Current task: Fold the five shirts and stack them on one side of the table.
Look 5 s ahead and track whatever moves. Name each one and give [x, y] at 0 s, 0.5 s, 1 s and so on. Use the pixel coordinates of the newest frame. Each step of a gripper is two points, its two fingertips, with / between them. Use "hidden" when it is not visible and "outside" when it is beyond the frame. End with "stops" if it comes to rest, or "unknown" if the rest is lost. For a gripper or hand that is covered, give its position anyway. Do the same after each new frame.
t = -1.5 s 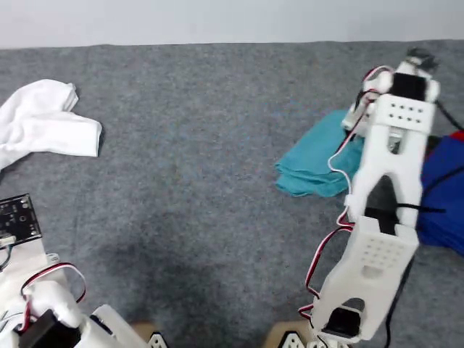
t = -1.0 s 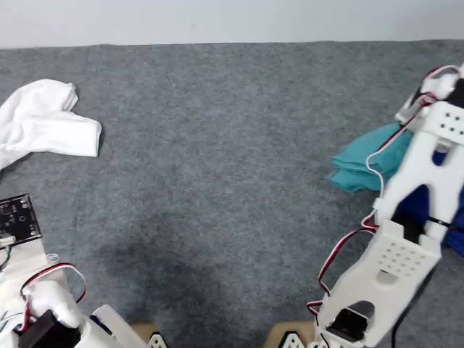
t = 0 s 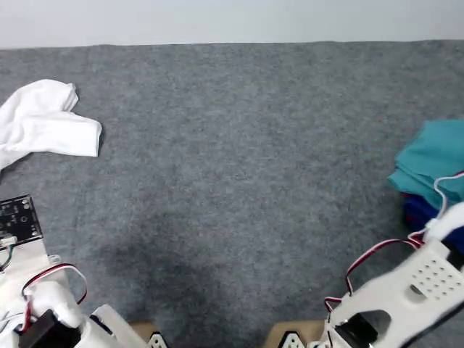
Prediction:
teal folded shirt: [441, 164] [444, 173] [446, 182] [447, 185] [447, 184] [447, 183] [447, 183] [446, 182] [444, 181] [443, 180] [441, 175]

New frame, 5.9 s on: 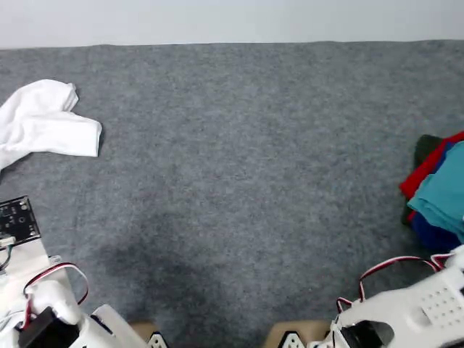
left gripper: [58, 282]/[51, 279] [58, 282]/[51, 279] [58, 282]/[51, 279] [58, 282]/[51, 279] [58, 282]/[51, 279] [58, 282]/[51, 279] [58, 282]/[51, 279] [58, 282]/[51, 279] [56, 276]/[48, 273] [54, 269]/[46, 267] [52, 262]/[44, 261]
right gripper: outside outside outside outside outside outside outside [450, 190]/[456, 197] [431, 200]/[438, 206] [413, 210]/[420, 216] [395, 220]/[402, 225]

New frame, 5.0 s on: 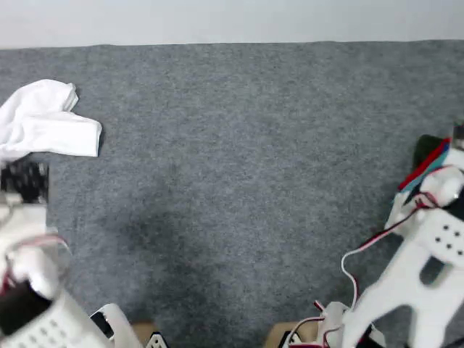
white shirt: [40, 125] [40, 125] [40, 125] [40, 125] [40, 125] [66, 148] [98, 177] [130, 207] [144, 228] stops
left gripper: [52, 262]/[44, 261] [69, 190]/[51, 182] [82, 146]/[60, 136] [88, 145]/[73, 138] [93, 144]/[87, 140] [74, 129]/[68, 126] [49, 111]/[42, 109] [23, 93]/[16, 91] [32, 194]/[25, 191] [48, 194]/[23, 186] [89, 224]/[62, 208]
right gripper: [395, 220]/[402, 225] [405, 229]/[411, 234] [410, 236]/[415, 240] [408, 238]/[413, 242] [406, 240]/[411, 245] [404, 241]/[410, 245] [402, 242]/[408, 246] [400, 242]/[407, 246] [395, 242]/[402, 245] [390, 247]/[397, 250] [389, 249]/[395, 252]

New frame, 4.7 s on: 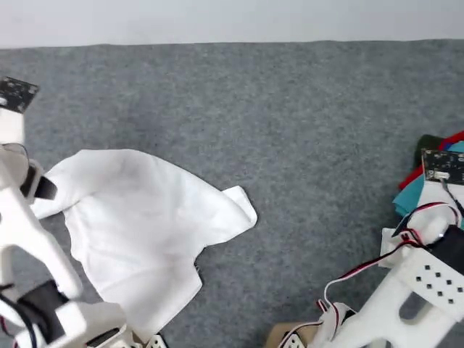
white shirt: [141, 228] [139, 228] [139, 228] [139, 228] [139, 228] [133, 215] [119, 206] [109, 206] [101, 210] stops
left gripper: [54, 194]/[22, 184] [112, 245]/[88, 223] [139, 264]/[117, 243] [165, 283]/[145, 263] [181, 295]/[169, 282] [171, 267]/[165, 261] [116, 239]/[110, 233] [75, 237]/[69, 232] [58, 249]/[52, 245] [59, 255]/[53, 251] [58, 254]/[52, 250]
right gripper: [389, 249]/[395, 252] [389, 249]/[395, 252] [385, 252]/[391, 255] [381, 255]/[387, 258] [378, 257]/[384, 260] [378, 257]/[384, 260] [364, 252]/[371, 253] [316, 230]/[323, 228] [269, 193]/[277, 191] [194, 177]/[204, 171] [147, 204]/[164, 192]

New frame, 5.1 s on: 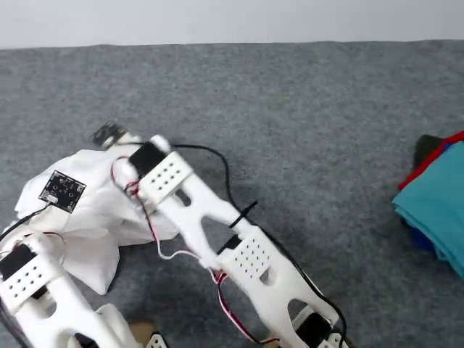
white shirt: [99, 210] [100, 210] [100, 210] [101, 210] [102, 208] [102, 200] [104, 202] [103, 207] [103, 207] [108, 206] [125, 202]
left gripper: [57, 254]/[51, 249] [67, 257]/[61, 252] [70, 256]/[64, 252] [67, 253]/[61, 248] [61, 244]/[55, 240] [55, 219]/[48, 216] [76, 227]/[68, 223] [84, 241]/[75, 237] [87, 242]/[78, 239] [94, 238]/[83, 234] [129, 226]/[107, 217]
right gripper: [139, 212]/[157, 198] [147, 193]/[165, 181] [151, 194]/[165, 183] [159, 183]/[169, 175] [179, 164]/[185, 159] [229, 124]/[239, 120] [201, 153]/[218, 143] [164, 186]/[181, 174] [163, 185]/[175, 176] [176, 174]/[182, 169] [218, 154]/[223, 150]

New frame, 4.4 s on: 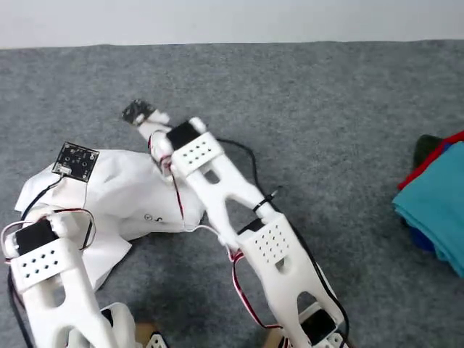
white shirt: [104, 207] [122, 203] [139, 198] [155, 193] [168, 189] [167, 190] [166, 189] stops
left gripper: [87, 241]/[78, 237] [122, 228]/[102, 220] [157, 216]/[127, 203] [175, 250]/[148, 229] [178, 268]/[161, 244] [190, 275]/[175, 251] [197, 248]/[180, 226] [193, 217]/[175, 198] [196, 229]/[177, 207] [202, 253]/[186, 229] [202, 249]/[187, 225]
right gripper: [167, 178]/[173, 173] [209, 158]/[215, 154] [251, 139]/[257, 135] [282, 131]/[288, 128] [300, 130]/[305, 128] [290, 131]/[296, 128] [288, 134]/[294, 131] stops

